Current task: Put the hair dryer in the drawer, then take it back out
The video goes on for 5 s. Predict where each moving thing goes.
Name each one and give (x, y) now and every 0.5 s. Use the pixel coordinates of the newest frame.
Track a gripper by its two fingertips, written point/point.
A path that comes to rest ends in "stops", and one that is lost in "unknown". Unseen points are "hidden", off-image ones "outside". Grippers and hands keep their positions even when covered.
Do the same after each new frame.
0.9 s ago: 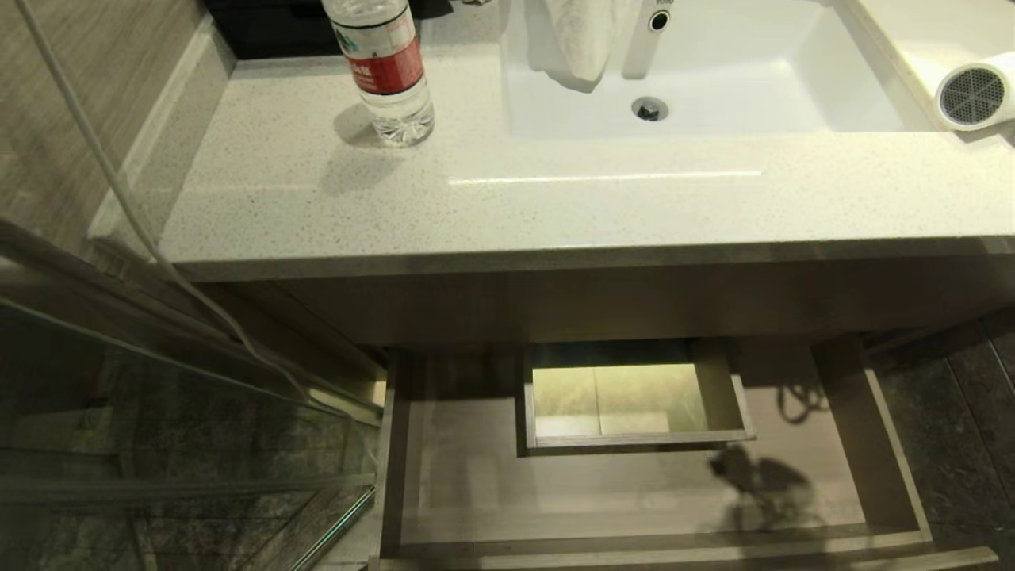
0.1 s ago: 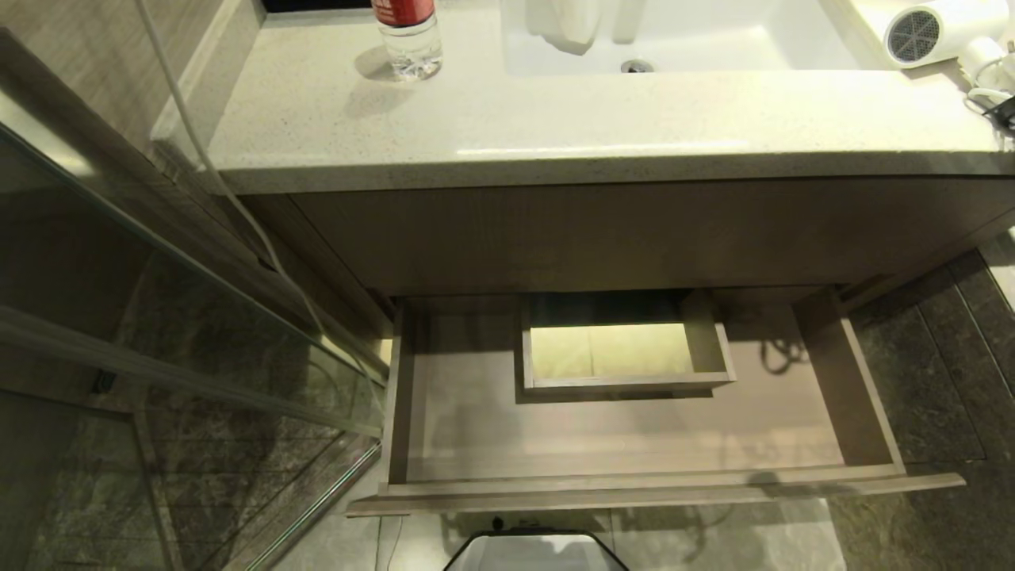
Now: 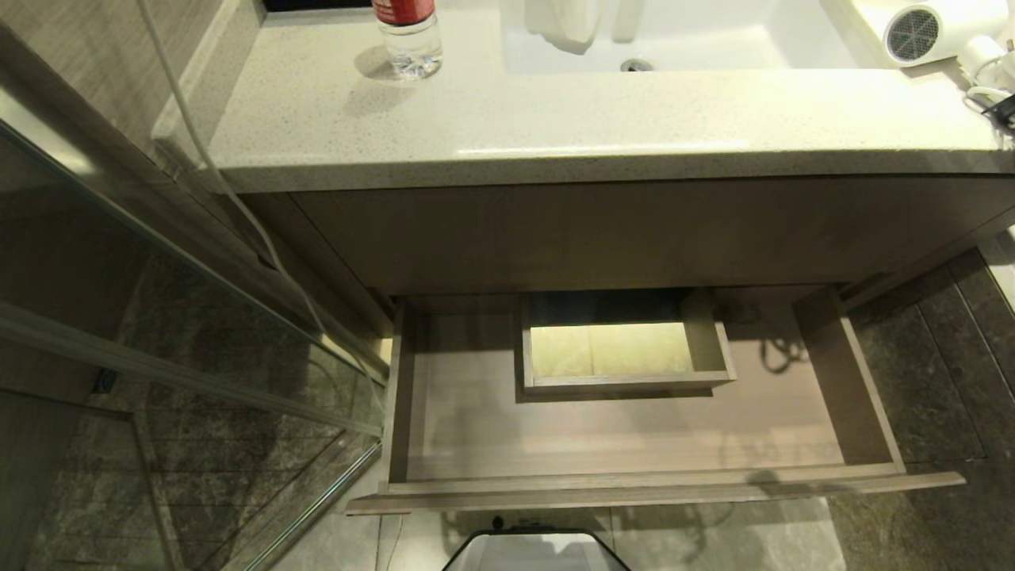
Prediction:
wooden drawer: (634, 404) (639, 398) (646, 391) (652, 381) (655, 376) (655, 374) (655, 374) (655, 374) (650, 361) (643, 312) (638, 268)
robot's right gripper: outside outside outside outside outside outside outside outside (980, 487)/(982, 487) (937, 381)/(938, 381) (906, 283)/(908, 282)

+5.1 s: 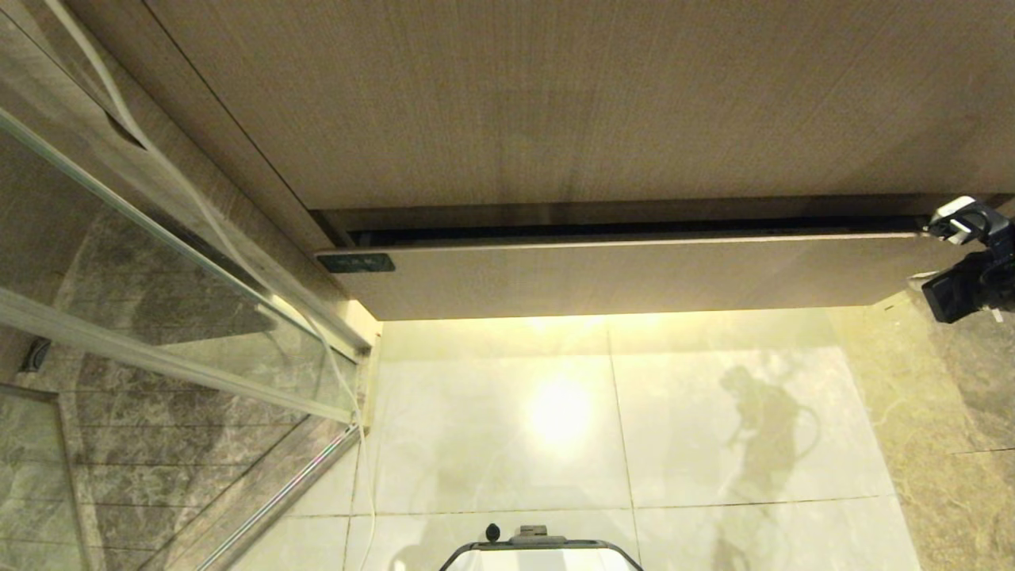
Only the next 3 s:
robot's right gripper: (907, 282)/(909, 281) (913, 310)/(914, 309) (965, 355)/(967, 354) (998, 499)/(1001, 498) outside outside outside

